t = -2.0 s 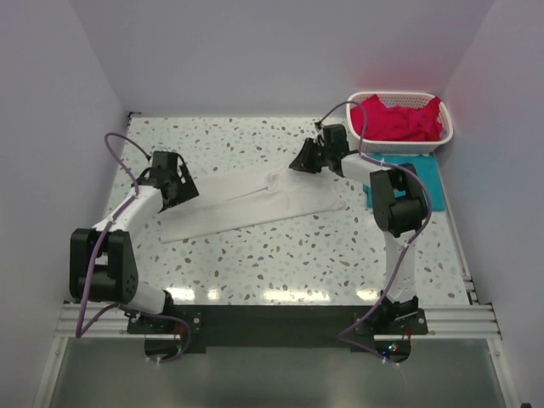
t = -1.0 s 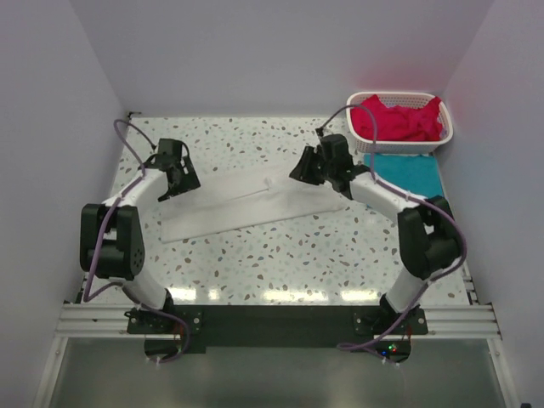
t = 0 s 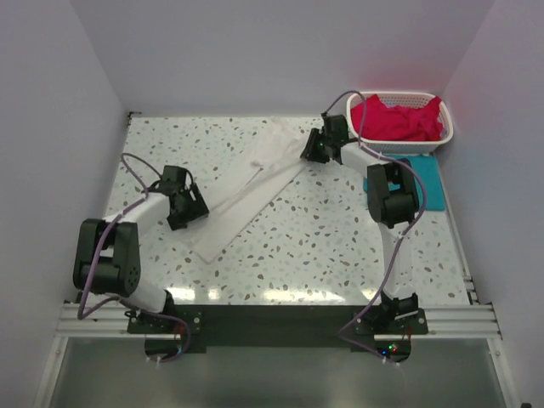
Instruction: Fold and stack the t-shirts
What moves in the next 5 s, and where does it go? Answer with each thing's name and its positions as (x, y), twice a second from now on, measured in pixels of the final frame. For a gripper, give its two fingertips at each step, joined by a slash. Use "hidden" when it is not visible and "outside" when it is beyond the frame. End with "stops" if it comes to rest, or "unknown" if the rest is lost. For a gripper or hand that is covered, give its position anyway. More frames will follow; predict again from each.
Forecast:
white t-shirt: (243, 192) (248, 200) (251, 205) (277, 203) (292, 202) (293, 201) (293, 201) (293, 201) (289, 220) (288, 209) (286, 197)
robot's left gripper: (188, 226)/(207, 216) (215, 247)/(234, 234) (197, 231)/(220, 220) (196, 240)/(220, 231) (222, 261)/(246, 257) (246, 269)/(267, 267) (258, 269)/(273, 267) (263, 271)/(263, 271) (249, 291)/(249, 291) (249, 218)/(249, 218) (249, 196)/(250, 196)
robot's right gripper: (302, 157)/(308, 159) (298, 158)/(306, 160) (270, 208)/(277, 209) (292, 207)/(298, 208) (315, 213)/(330, 213) (330, 260)/(340, 261) (324, 267)/(334, 268) (328, 270)/(331, 270) (331, 286)/(331, 286) (322, 223)/(322, 223) (322, 203)/(322, 203)

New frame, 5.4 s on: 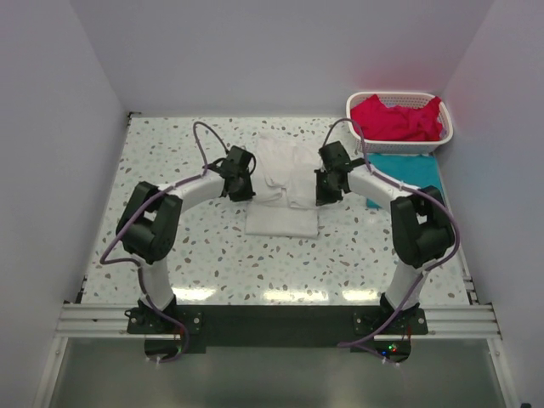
robot's left gripper: (249, 198)/(250, 198) (238, 194)/(254, 191) (255, 221)/(262, 222) (256, 224)/(263, 225) (254, 229)/(261, 229) (253, 230)/(260, 230) (249, 232)/(259, 232) (243, 205)/(253, 203) (244, 199)/(251, 197) (238, 206)/(261, 202) (232, 235)/(254, 234)
robot's right gripper: (319, 203)/(319, 203) (315, 196)/(326, 196) (296, 206)/(298, 205) (297, 198)/(297, 198) (280, 191)/(283, 190) (266, 210)/(269, 210) (271, 167)/(274, 167) (291, 183)/(295, 184) (300, 188)/(304, 190) (301, 192)/(315, 194) (313, 231)/(324, 231)

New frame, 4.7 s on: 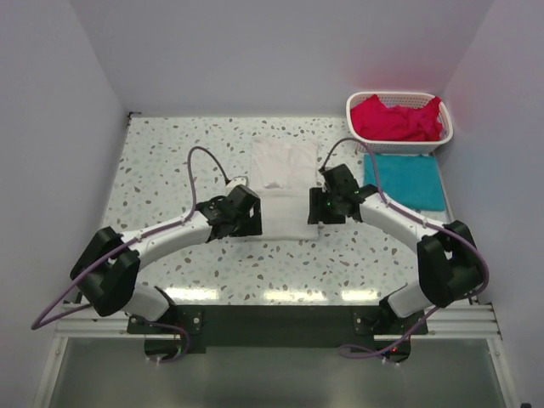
white t-shirt: (283, 190) (283, 190) (283, 190) (283, 190) (283, 190) (284, 192) (284, 193) (283, 195) (283, 196) (283, 200) (279, 232)
robot's left gripper: (234, 229)/(258, 228) (232, 235)/(253, 234) (233, 235)/(254, 234) (234, 240)/(255, 239) (242, 237)/(254, 236) (250, 235)/(253, 235) (252, 237)/(253, 237) (252, 242)/(252, 242) (251, 243)/(252, 243) (251, 244)/(252, 244) (241, 297)/(241, 297)
robot's right gripper: (309, 221)/(324, 221) (313, 233)/(322, 233) (318, 239)/(324, 239) (318, 239)/(318, 239) (318, 239)/(318, 239) (317, 240)/(319, 239) (316, 244)/(327, 243) (313, 241)/(324, 240) (312, 247)/(321, 246) (314, 248)/(314, 248) (319, 301)/(319, 301)

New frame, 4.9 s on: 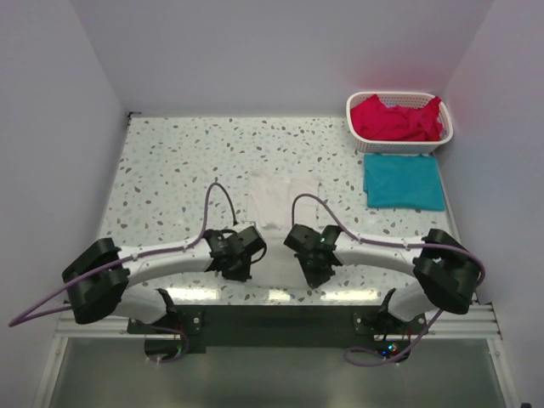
white t-shirt: (280, 230) (275, 235) (280, 231) (282, 217) (277, 237) (269, 275) (267, 270) (273, 266) (274, 266) (274, 266) (275, 258)
robot's left gripper: (243, 279)/(243, 279) (242, 259)/(242, 259) (241, 224)/(241, 224) (250, 187)/(250, 187) (253, 205)/(253, 205) (236, 255)/(236, 255) (241, 245)/(241, 245) (232, 238)/(250, 237) (246, 241)/(258, 243) (262, 243)/(269, 244) (260, 227)/(267, 227)
robot's right gripper: (314, 286)/(314, 286) (315, 256)/(315, 256) (318, 229)/(318, 229) (315, 208)/(315, 208) (313, 222)/(313, 222) (305, 274)/(305, 274) (307, 270)/(307, 270) (317, 245)/(328, 244) (291, 261)/(299, 258) (293, 254)/(300, 253) (299, 237)/(303, 239)

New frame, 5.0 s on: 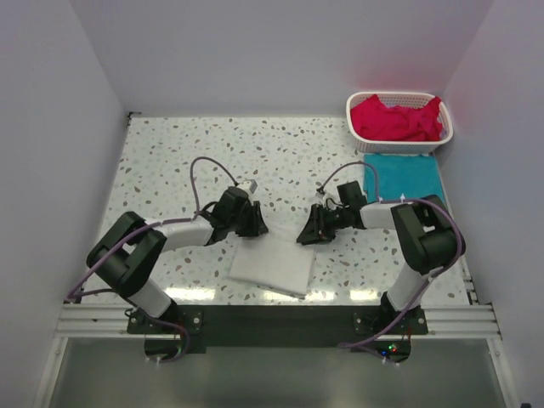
white t-shirt: (275, 258) (281, 251) (284, 247) (286, 244) (286, 244) (286, 244) (282, 236) (273, 223) (267, 213) stops
robot's left gripper: (260, 230)/(267, 230) (259, 216)/(271, 215) (253, 225)/(259, 224) (234, 216)/(251, 212) (236, 232)/(258, 235) (232, 208)/(254, 210) (225, 197)/(247, 200) (229, 200)/(251, 207) (284, 225)/(298, 241) (295, 233)/(303, 246) (288, 234)/(296, 248)
robot's right gripper: (298, 240)/(303, 242) (301, 217)/(307, 220) (306, 222)/(310, 226) (314, 212)/(326, 217) (322, 248)/(338, 252) (314, 256)/(328, 261) (314, 254)/(315, 255) (295, 222)/(298, 224) (331, 212)/(352, 221) (332, 228)/(353, 239) (328, 226)/(349, 237)

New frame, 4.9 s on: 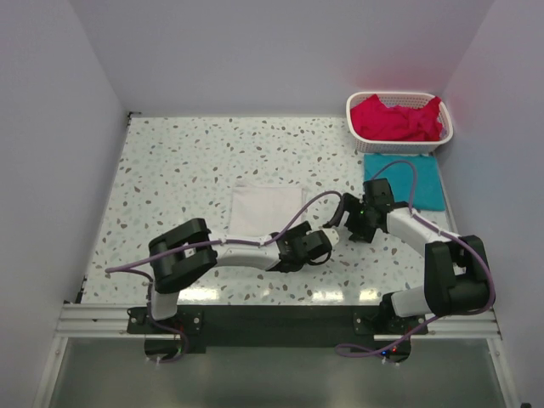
white t-shirt: (267, 213) (267, 213) (267, 213) (267, 214) (269, 215) (272, 217) (297, 214) (334, 198) (360, 181) (373, 178) (382, 179)
robot's left gripper: (289, 235)/(296, 248) (291, 232)/(299, 245) (292, 234)/(296, 240) (294, 237)/(295, 238) (296, 235)/(297, 236) (289, 231)/(300, 245) (232, 176)/(261, 187) (192, 212)/(221, 214) stops
robot's right gripper: (328, 226)/(349, 237) (328, 225)/(349, 237) (324, 222)/(343, 234) (313, 213)/(327, 228) (290, 211)/(301, 225) (297, 224)/(297, 224) (323, 208)/(324, 208) (357, 176)/(357, 176) (381, 159)/(381, 159) (403, 159)/(403, 159) (412, 175)/(412, 175)

